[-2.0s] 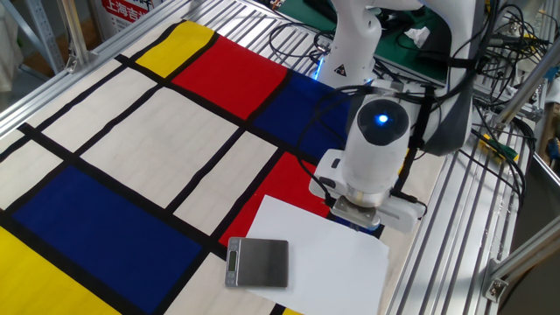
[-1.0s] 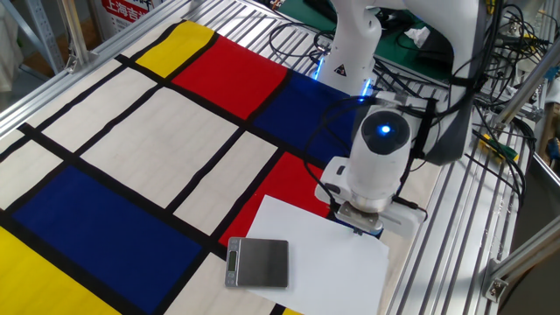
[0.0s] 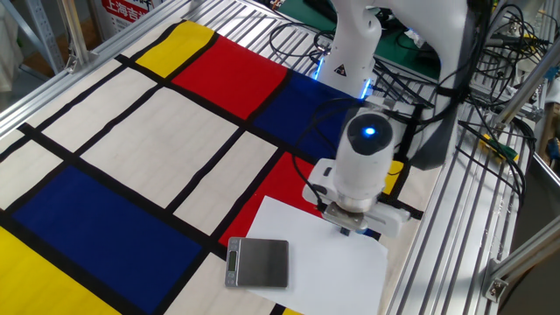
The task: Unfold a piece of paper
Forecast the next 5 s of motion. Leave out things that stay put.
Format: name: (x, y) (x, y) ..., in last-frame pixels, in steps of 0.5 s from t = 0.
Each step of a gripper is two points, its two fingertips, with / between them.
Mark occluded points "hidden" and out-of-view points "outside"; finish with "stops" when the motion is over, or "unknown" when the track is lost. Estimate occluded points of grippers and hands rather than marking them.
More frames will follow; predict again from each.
gripper: (345, 233)/(345, 233) (339, 234)/(339, 234) (337, 233)/(337, 233) (335, 228)/(335, 228) (357, 230)/(357, 230) (370, 232)/(370, 232) (374, 235)/(374, 235) (375, 239)/(375, 239) (370, 242)/(370, 242) (364, 243)/(364, 243) (364, 241)/(364, 241)

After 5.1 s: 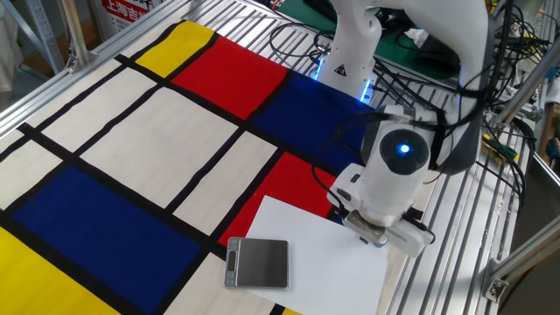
gripper: (365, 240)/(365, 240) (365, 234)/(365, 234) (361, 236)/(361, 236) (357, 236)/(357, 236) (354, 234)/(354, 234) (350, 226)/(350, 226) (336, 214)/(336, 214) (329, 201)/(329, 201) (322, 190)/(322, 190) (307, 180)/(307, 180) (292, 170)/(292, 170)

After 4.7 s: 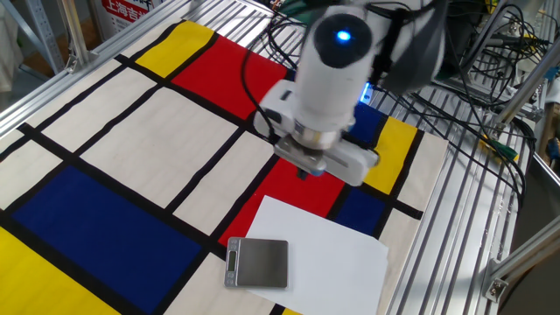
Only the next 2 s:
gripper: (299, 175)/(299, 175) (287, 165)/(287, 165) (286, 164)/(286, 164) (290, 155)/(290, 155) (297, 134)/(297, 134)

